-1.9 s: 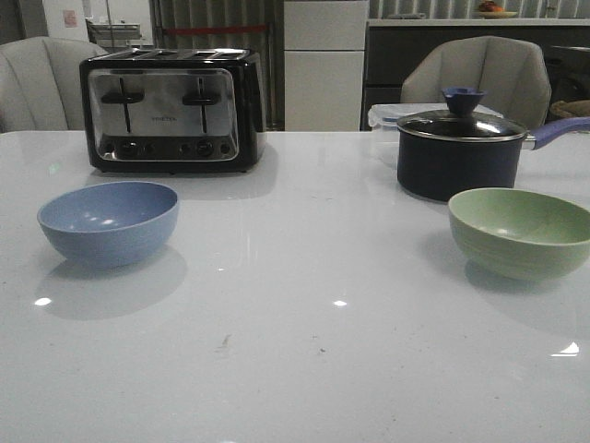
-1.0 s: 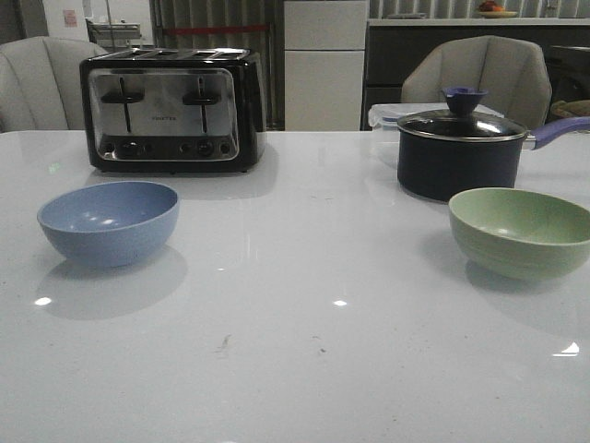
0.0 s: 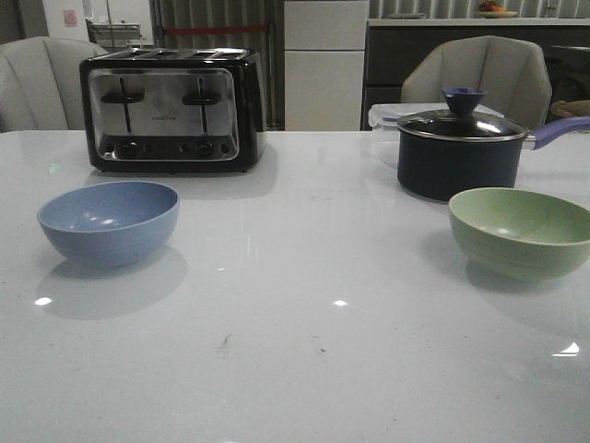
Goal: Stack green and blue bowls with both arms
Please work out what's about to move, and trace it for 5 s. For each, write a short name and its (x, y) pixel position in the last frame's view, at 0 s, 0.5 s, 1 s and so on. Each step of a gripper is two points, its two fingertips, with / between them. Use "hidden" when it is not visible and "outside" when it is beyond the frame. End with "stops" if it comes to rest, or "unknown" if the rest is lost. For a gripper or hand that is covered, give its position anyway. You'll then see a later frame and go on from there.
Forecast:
green bowl: (521, 234) (521, 234) (521, 234) (521, 234) (519, 234) (500, 215) (377, 231) (307, 277) (306, 279) stops
robot's right gripper: outside outside outside outside (549, 235)/outside (570, 233)/outside (418, 207)/(436, 207) (353, 275)/(377, 271) (336, 158)/(376, 153) (492, 108)/(539, 101) outside

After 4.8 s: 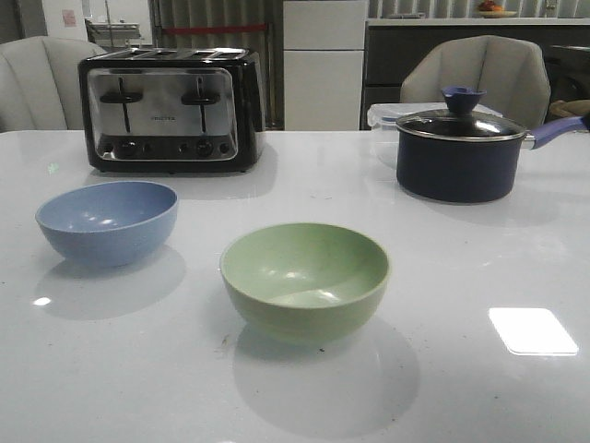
blue bowl: (109, 223) (109, 223) (109, 223) (109, 223) (110, 189) (150, 149) (253, 155) (307, 218) (307, 236) (308, 254) (308, 258)
robot's left gripper: outside outside outside/(41, 195) (38, 218)/(88, 221) (58, 229)/(71, 229) (89, 113)/(101, 113) (222, 135)/(233, 136) (254, 206)/(265, 208) (257, 213)/(268, 215) (262, 235)/(273, 238) (250, 215)/(288, 224)

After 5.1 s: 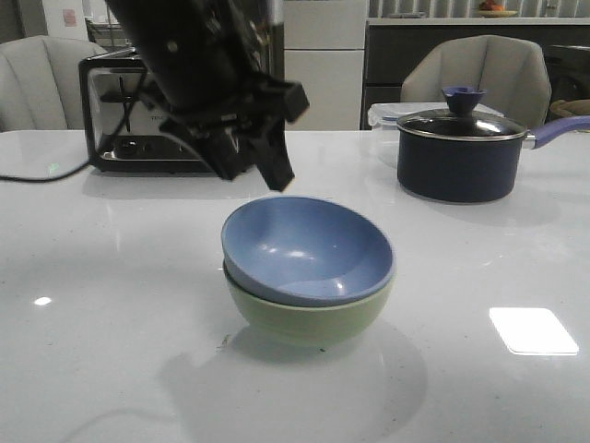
robot's left gripper: (244, 178)/(282, 188) (111, 46)/(151, 52) outside outside outside outside outside outside outside outside outside

